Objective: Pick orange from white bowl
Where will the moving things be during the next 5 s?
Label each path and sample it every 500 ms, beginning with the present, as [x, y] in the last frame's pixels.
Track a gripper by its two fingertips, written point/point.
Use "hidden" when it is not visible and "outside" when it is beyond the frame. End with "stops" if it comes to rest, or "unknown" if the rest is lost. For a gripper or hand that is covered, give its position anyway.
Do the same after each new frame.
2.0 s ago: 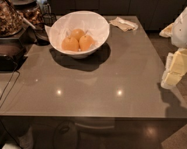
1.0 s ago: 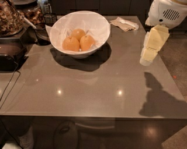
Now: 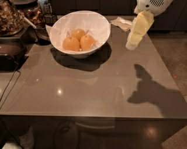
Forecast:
robot gripper with yellow fingers: [130, 48]/[130, 41] [121, 40]/[121, 33] [112, 32]/[112, 25] [98, 27]/[99, 22] [93, 27]/[94, 22] [91, 30]/[92, 24] [90, 31]/[91, 25] [86, 32]/[88, 26] [84, 35]/[86, 29] [83, 39]/[85, 31] [83, 42]/[85, 33]

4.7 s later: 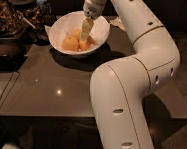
robot gripper with yellow fingers: [83, 40]/[85, 32] [83, 42]/[86, 34] [84, 45]/[86, 36] [84, 48]/[87, 38] [84, 49]/[87, 39] [84, 50]/[87, 40] [84, 49]/[87, 41] [85, 49]/[87, 41] [86, 47]/[87, 40] [86, 45]/[87, 38] [85, 43]/[86, 36]

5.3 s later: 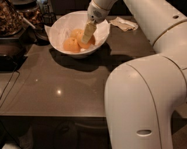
orange: [86, 39] [86, 39] [87, 38] [88, 43] stops
robot gripper with yellow fingers: [84, 42]/[86, 36] [84, 41]/[86, 35] [84, 40]/[86, 34] [86, 34]/[87, 31] [84, 39]/[86, 33] [85, 41]/[87, 32] [85, 42]/[87, 32] [85, 41]/[91, 33] [85, 41]/[93, 35] [84, 42]/[94, 36] [83, 43]/[93, 37]

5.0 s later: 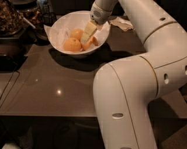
orange: [89, 43] [89, 43] [89, 43] [89, 43] [89, 43] [89, 43] [89, 43] [88, 41] [86, 39] [85, 36] [84, 31]
robot gripper with yellow fingers: [83, 43]/[93, 37] [83, 44]/[93, 37] [83, 45]/[93, 38] [84, 47]/[93, 39] [84, 48]/[93, 40] [84, 49]/[92, 41] [84, 49]/[92, 40] [84, 48]/[90, 39] [82, 46]/[88, 37] [81, 43]/[87, 34] [81, 39]/[86, 30]

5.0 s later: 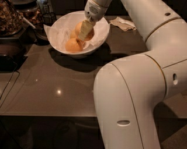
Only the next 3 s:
orange: [84, 31] [84, 28] [82, 27] [80, 27] [78, 26] [79, 27] [81, 29]
robot gripper with yellow fingers: [81, 39]/[86, 30] [80, 36]/[86, 27] [79, 36]/[84, 26] [76, 36]/[81, 26] [73, 35]/[79, 25] [74, 37]/[80, 26] [75, 40]/[82, 29]

